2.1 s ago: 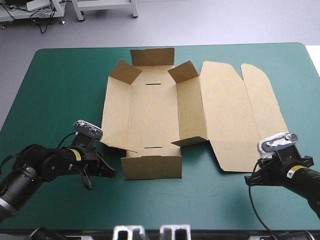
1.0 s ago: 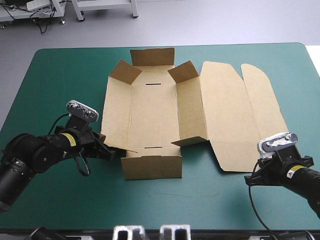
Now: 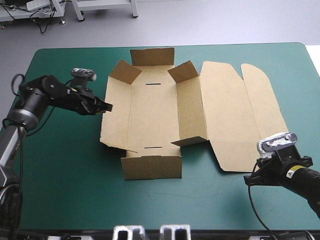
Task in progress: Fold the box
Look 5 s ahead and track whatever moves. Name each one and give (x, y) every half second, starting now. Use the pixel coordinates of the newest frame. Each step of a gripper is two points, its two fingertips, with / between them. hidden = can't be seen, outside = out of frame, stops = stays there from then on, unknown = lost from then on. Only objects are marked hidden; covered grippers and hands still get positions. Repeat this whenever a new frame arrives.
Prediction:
brown cardboard box: (191, 115) (191, 115) (191, 115) (191, 115) (191, 115) (191, 114) (196, 117) (198, 133) (192, 147) (187, 153) (182, 158)
left gripper: (110, 105)/(106, 109) (100, 107)/(93, 112) (96, 110)/(86, 117) (113, 121)/(106, 128) (120, 123)/(114, 127) (118, 121)/(117, 123) (121, 111)/(119, 112) (129, 101)/(127, 101) (138, 98)/(137, 96) (143, 97)/(142, 94) (142, 101)/(141, 98)
right gripper: (261, 166)/(263, 164) (261, 165)/(263, 164) (261, 164)/(263, 163) (261, 164)/(263, 163) (261, 164)/(263, 163) (261, 164)/(263, 163) (261, 163)/(263, 162) (262, 158)/(265, 157) (264, 140)/(267, 139) (258, 108)/(261, 107) (239, 72)/(242, 71)

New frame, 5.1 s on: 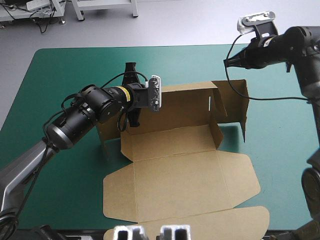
brown cardboard box: (181, 160) (179, 161) (177, 162) (174, 163) (164, 162) (159, 161) (159, 161) (159, 159) (161, 157) (164, 156) (165, 155)
right gripper: (234, 62)/(236, 61) (229, 71)/(231, 69) (225, 80)/(226, 78) (221, 102)/(222, 100) (220, 123)/(221, 120) (217, 128)/(218, 125) (218, 113)/(219, 111) (232, 65)/(233, 62) (236, 48)/(237, 45) (227, 61)/(229, 59) (219, 71)/(220, 68)

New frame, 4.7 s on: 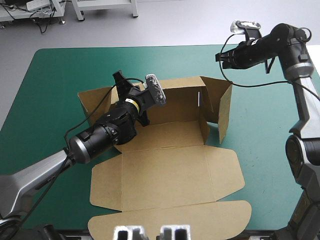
left gripper: (141, 103)/(139, 100) (141, 103)/(139, 100) (141, 104)/(139, 101) (141, 104)/(139, 101) (141, 104)/(139, 101) (141, 104)/(139, 101) (142, 105)/(141, 102) (143, 107)/(141, 100) (146, 114)/(140, 99) (150, 121)/(139, 97) (128, 113)/(113, 91)
right gripper: (222, 65)/(223, 63) (215, 76)/(216, 74) (210, 92)/(211, 90) (205, 106)/(206, 103) (200, 119)/(201, 116) (193, 123)/(193, 120) (189, 117)/(189, 115) (196, 107)/(203, 106) stops

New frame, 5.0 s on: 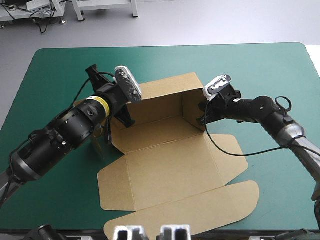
brown cardboard box: (166, 151) (181, 158) (188, 158) (191, 152) (189, 149) (188, 148) (193, 149) (193, 134) (195, 117) (197, 116) (208, 119)
left gripper: (127, 113)/(113, 91) (94, 98)/(83, 88) (74, 89)/(66, 85) (65, 84)/(62, 83) (62, 87)/(60, 86) (54, 95)/(52, 94) (54, 95)/(52, 94) (62, 103)/(60, 102) (97, 109)/(97, 106) (120, 98)/(119, 95) (137, 97)/(136, 94)
right gripper: (198, 106)/(203, 104) (209, 105)/(213, 104) (215, 102)/(219, 101) (212, 93)/(217, 91) (206, 89)/(214, 87) (210, 90)/(219, 88) (213, 100)/(219, 98) (223, 84)/(227, 83) (237, 67)/(241, 66) (238, 67)/(242, 66) (237, 69)/(241, 68)

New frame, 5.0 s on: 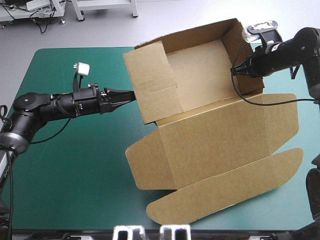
brown cardboard box: (208, 119) (208, 121) (205, 119) (203, 119) (202, 120) (201, 120) (198, 120) (199, 119) (205, 115) (210, 110) (212, 107)
left gripper: (137, 97)/(137, 94) (141, 102)/(141, 99) (143, 100)/(143, 97) (139, 84)/(139, 80) (109, 71)/(109, 67) (54, 85)/(53, 83) (77, 102)/(76, 100) (110, 101)/(110, 98) (132, 90)/(132, 87) (144, 82)/(144, 79) (152, 76)/(151, 73)
right gripper: (237, 70)/(241, 68) (233, 70)/(237, 68) (232, 69)/(236, 68) (233, 69)/(237, 67) (234, 70)/(238, 68) (233, 70)/(237, 68) (232, 70)/(236, 68) (231, 69)/(235, 67) (235, 67)/(239, 66) (239, 66)/(243, 64) (241, 64)/(245, 63)

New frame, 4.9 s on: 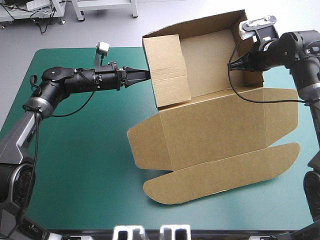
brown cardboard box: (213, 107) (209, 107) (206, 108) (202, 109) (199, 110) (193, 117) (187, 126) (183, 137) (183, 146) stops
left gripper: (152, 76)/(151, 73) (152, 75)/(151, 71) (151, 75)/(151, 71) (151, 76)/(151, 72) (151, 76)/(151, 72) (145, 81)/(142, 79) (139, 86)/(131, 86) (138, 96)/(128, 95) (141, 108)/(132, 105) (135, 115)/(126, 111) (112, 123)/(102, 118)
right gripper: (242, 64)/(246, 63) (240, 63)/(244, 62) (236, 64)/(240, 62) (232, 64)/(236, 63) (228, 65)/(232, 63) (224, 73)/(228, 72) (220, 82)/(224, 81) (215, 95)/(220, 94) (211, 107)/(217, 106) (207, 107)/(218, 105) (207, 104)/(220, 102)

